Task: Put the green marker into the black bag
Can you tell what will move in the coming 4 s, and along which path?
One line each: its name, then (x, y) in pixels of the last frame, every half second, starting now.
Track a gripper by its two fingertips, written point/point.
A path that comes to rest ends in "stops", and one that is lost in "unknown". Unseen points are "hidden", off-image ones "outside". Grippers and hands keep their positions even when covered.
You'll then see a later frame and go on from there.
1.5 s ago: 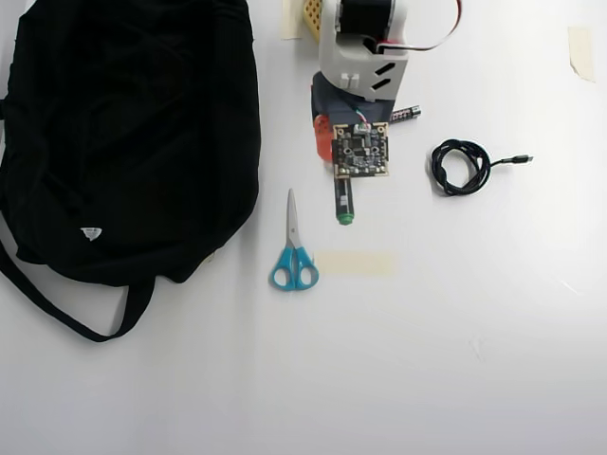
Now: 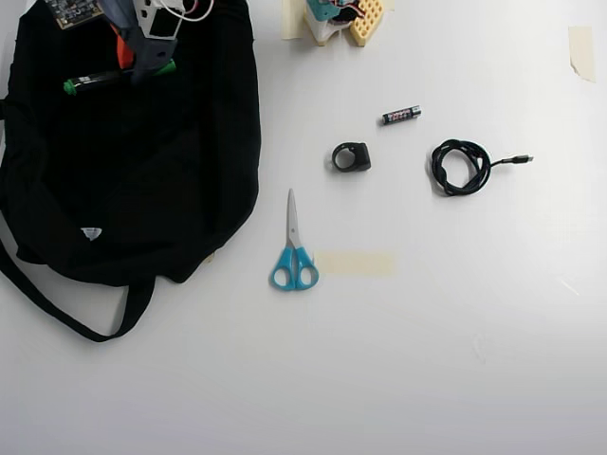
green-capped marker: (120, 77) (126, 94) (133, 111) stops
gripper: (126, 90)/(119, 86) (132, 102)/(94, 82) (319, 125)/(319, 125) (372, 104)/(372, 104) (361, 106)/(360, 106) stops

